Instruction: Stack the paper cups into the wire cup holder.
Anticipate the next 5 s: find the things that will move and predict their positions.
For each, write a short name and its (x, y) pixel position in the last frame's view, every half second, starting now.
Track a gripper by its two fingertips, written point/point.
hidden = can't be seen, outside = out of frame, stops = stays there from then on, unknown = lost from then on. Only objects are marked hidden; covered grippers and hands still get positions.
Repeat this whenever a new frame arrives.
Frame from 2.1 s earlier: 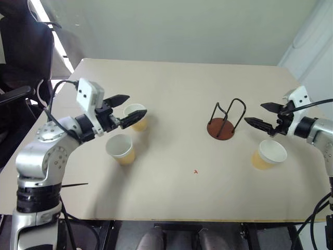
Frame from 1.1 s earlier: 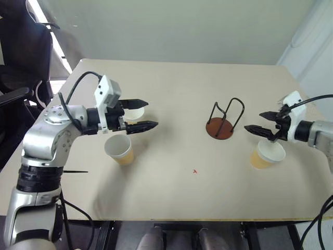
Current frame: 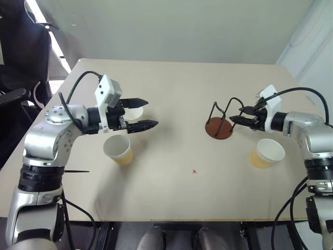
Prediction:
wire cup holder with brown base: (224, 121) (220, 127) (213, 136) (199, 147) (191, 160) stops
left gripper: (149, 103)/(159, 122) (150, 105)/(158, 126) (153, 112)/(159, 135) (166, 130)/(164, 157) (166, 137)/(162, 166) (166, 137)/(162, 166) (166, 137)/(163, 165) (165, 134)/(163, 161) (165, 125)/(163, 152) (163, 128)/(159, 156) (154, 127)/(150, 156)
right gripper: (239, 109)/(229, 118) (234, 117)/(229, 121) (227, 125)/(226, 128) (214, 134)/(213, 138) (204, 145)/(203, 149) (204, 144)/(203, 151) (207, 141)/(205, 152) (227, 133)/(220, 154) (259, 142)/(251, 165) (265, 146)/(259, 167) (261, 149)/(254, 159)

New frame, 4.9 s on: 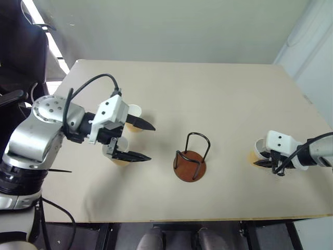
yellow and white paper cup: (266, 153) (264, 133) (232, 122) (208, 126) (204, 136) (199, 146) (190, 155) stops
left gripper: (156, 130)/(151, 159) (147, 115)/(145, 142) (153, 109)/(150, 136) (156, 110)/(153, 136) (156, 110)/(153, 137) (157, 110)/(153, 137) (153, 109)/(150, 136) (134, 107)/(135, 133) (124, 105)/(126, 129) (129, 104)/(128, 128) (131, 104)/(129, 128)
right gripper: (260, 153)/(253, 163) (267, 135)/(257, 142) (233, 128)/(224, 138) (209, 135)/(204, 144) (204, 141)/(203, 152) (200, 147)/(202, 159) (194, 124)/(199, 157) (204, 97)/(202, 132) (208, 94)/(203, 127) (211, 91)/(206, 124) (214, 88)/(208, 123)

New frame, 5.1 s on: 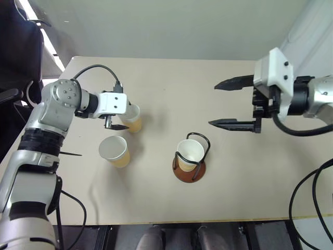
yellow and white paper cup: (131, 118) (131, 118) (138, 114) (148, 108) (159, 103) (177, 100) (185, 119) (188, 126) (188, 128) (189, 136) (191, 147)
left gripper: (131, 104)/(130, 128) (129, 109)/(128, 132) (136, 110)/(138, 128) (143, 107)/(148, 120) (152, 105)/(159, 114) (166, 99)/(174, 113) (177, 117)/(182, 131) (182, 126)/(185, 138) (182, 128)/(184, 140) (185, 132)/(182, 145) (199, 127)/(178, 152)
right gripper: (214, 87)/(208, 122) (217, 86)/(211, 122) (226, 92)/(221, 127) (236, 100)/(232, 134) (243, 107)/(241, 141) (239, 111)/(237, 146) (237, 112)/(234, 147) (236, 112)/(232, 147) (237, 112)/(232, 146) stops

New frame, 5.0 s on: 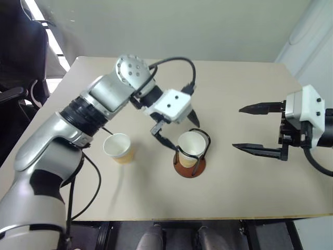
yellow and white paper cup: (118, 149) (118, 149) (118, 149) (118, 149) (118, 149) (120, 150) (129, 143) (145, 131) (172, 119) (184, 124) (187, 129)
left gripper: (199, 127)/(178, 152) (158, 114)/(144, 140) (130, 125)/(119, 152) (119, 127)/(109, 152) (122, 124)/(114, 148) (128, 133)/(125, 146) (136, 130)/(138, 137) (149, 114)/(154, 124) (177, 98)/(181, 111) (191, 104)/(195, 116) (196, 109)/(199, 122)
right gripper: (239, 110)/(232, 145) (229, 109)/(224, 143) (224, 111)/(222, 144) (224, 111)/(223, 145) (222, 112)/(221, 145) (220, 114)/(220, 147) (221, 116)/(222, 150) (224, 118)/(226, 152) (232, 120)/(231, 152) stops

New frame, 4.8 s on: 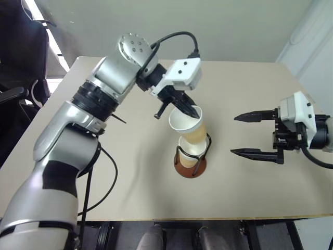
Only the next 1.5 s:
yellow and white paper cup: (188, 125) (187, 134) (189, 139) (191, 145)
left gripper: (196, 105)/(200, 118) (196, 116)/(198, 128) (199, 122)/(192, 136) (201, 99)/(190, 126)

